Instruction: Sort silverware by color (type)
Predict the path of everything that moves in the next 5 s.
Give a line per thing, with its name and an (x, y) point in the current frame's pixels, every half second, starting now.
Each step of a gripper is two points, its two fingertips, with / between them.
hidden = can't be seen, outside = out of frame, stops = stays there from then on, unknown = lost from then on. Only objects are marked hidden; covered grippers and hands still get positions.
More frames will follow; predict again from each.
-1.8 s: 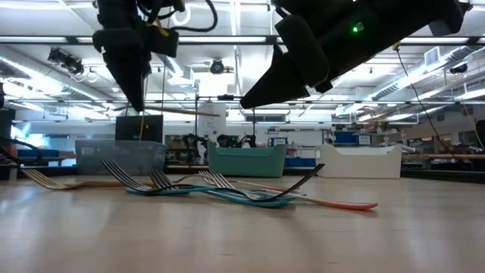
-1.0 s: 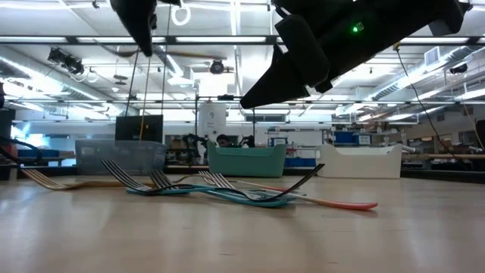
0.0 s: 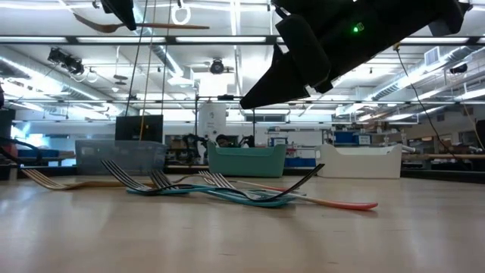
gold fork: (139, 27) (137, 56) (136, 85) (134, 106) (132, 115) (129, 124) (129, 127) (121, 136) (121, 137) (120, 141) (119, 143)
robot's left gripper: (133, 29)/(133, 29) (132, 37)/(132, 36) (125, 84)/(125, 84) (129, 108)/(129, 108) (132, 119)/(132, 119) (128, 125)/(128, 125) (126, 127)/(126, 128) (117, 136)/(117, 136) (119, 138)/(119, 138) (115, 142)/(115, 142) (113, 145)/(113, 145)
robot's right gripper: (243, 104)/(249, 104) (242, 104)/(248, 103) (242, 103)/(247, 103) (242, 103)/(247, 103) (242, 103)/(247, 103) (241, 101)/(247, 102) (238, 98)/(243, 98) (235, 94)/(240, 95) (234, 93)/(239, 94) stops

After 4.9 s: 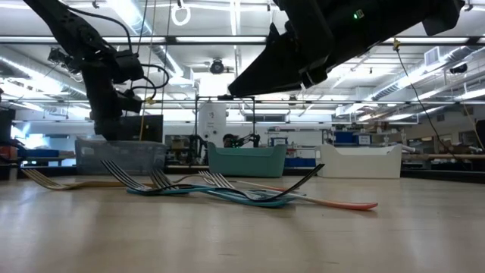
gold fork: (119, 143) (120, 144) (120, 145) (122, 146) (125, 147) (129, 148) (131, 141) (134, 140) (134, 144) (137, 143) (144, 139)
translucent gray bin: (120, 158) (122, 158) (123, 158) (123, 158) (126, 158) (130, 158) (130, 150) (134, 151) (135, 156) (137, 158) (139, 158)
robot's left gripper: (114, 143)/(114, 143) (116, 150)/(116, 151) (116, 149)/(116, 151) (118, 147)/(119, 150) (119, 150)/(120, 152) (127, 153)/(127, 153) (130, 141)/(130, 141) (132, 144)/(132, 145) (129, 146)/(129, 146) (128, 145)/(128, 146) (139, 139)/(139, 139)
robot's right gripper: (232, 91)/(237, 92) (232, 90)/(237, 92) (232, 90)/(237, 92) (231, 90)/(236, 92) (229, 85)/(234, 87) (228, 84)/(233, 86) (228, 84)/(233, 86) (228, 84)/(233, 86) (207, 89)/(212, 91) (203, 88)/(208, 90) (203, 88)/(208, 90)

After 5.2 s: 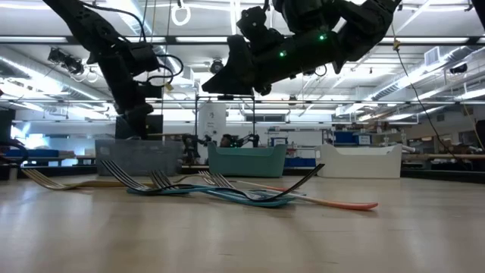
gold fork: (149, 136) (151, 140) (144, 140) (143, 142) (143, 145) (139, 153) (137, 157) stops
robot's left gripper: (144, 136)/(145, 136) (147, 144)/(147, 145) (139, 143)/(139, 143) (136, 147)/(137, 147) (135, 148)/(138, 150) (139, 140)/(144, 142) (148, 134)/(153, 133) (151, 147)/(155, 148) (141, 147)/(146, 148) (151, 142)/(156, 143) (141, 153)/(145, 155)
robot's right gripper: (203, 88)/(208, 90) (201, 84)/(206, 86) (199, 81)/(204, 84) (199, 81)/(204, 84) (199, 81)/(204, 84) (199, 81)/(204, 84) (199, 78)/(203, 81) stops

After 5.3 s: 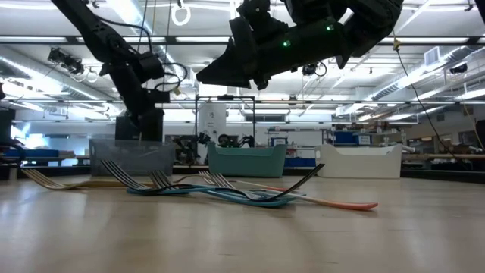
robot's left gripper: (156, 140)/(159, 141) (163, 147)/(164, 148) (168, 149)/(167, 149) (170, 119)/(170, 118) (180, 101)/(178, 99) (177, 107)/(174, 105) (173, 122)/(169, 120) (173, 125)/(169, 123) (168, 101)/(164, 97) (161, 76)/(156, 71) (157, 81)/(152, 76)
robot's right gripper: (198, 77)/(202, 80) (198, 77)/(202, 80) (198, 77)/(202, 80) (199, 82)/(203, 85) (211, 104)/(216, 105) (220, 113)/(226, 114) (229, 126)/(235, 128) (235, 135)/(242, 137) (210, 145)/(218, 146) (224, 172)/(231, 171) (231, 188)/(237, 187)

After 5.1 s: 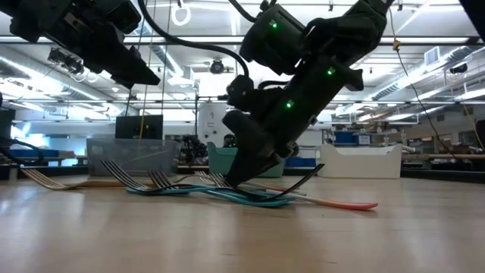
pink-handled fork: (249, 184) (249, 184) (249, 180) (245, 167) (241, 157) (237, 148) (237, 142) (237, 137) (244, 137) (246, 143) (247, 148)
robot's right gripper: (233, 191)/(236, 190) (239, 188)/(240, 188) (239, 180)/(239, 180) (234, 165)/(234, 165) (232, 156)/(232, 156) (232, 151)/(232, 150) (227, 135)/(226, 135) (231, 135)/(231, 135) (238, 133)/(238, 132) (239, 138)/(239, 138) (240, 146)/(240, 146)

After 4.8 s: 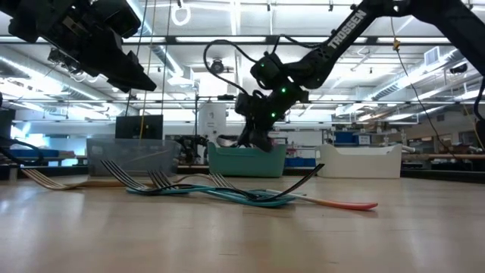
pink-handled fork: (246, 146) (248, 151) (251, 157) (252, 162) hidden hidden hidden hidden hidden hidden hidden
robot's left gripper: (154, 87)/(149, 82) (154, 87)/(149, 82) (154, 87)/(149, 82) (154, 87)/(149, 82) (153, 89)/(148, 83) (148, 94)/(143, 88) (147, 94)/(143, 88) (147, 94)/(143, 88) (149, 92)/(144, 85) (150, 91)/(146, 84) (147, 93)/(143, 87)
robot's right gripper: (239, 143)/(239, 143) (242, 153)/(242, 153) (247, 158)/(247, 157) (250, 160)/(250, 156) (251, 138)/(252, 134) (246, 128)/(248, 125) (229, 120)/(232, 119) (218, 109)/(223, 111) (206, 96)/(211, 100) (182, 123)/(189, 129) (187, 179)/(194, 177)

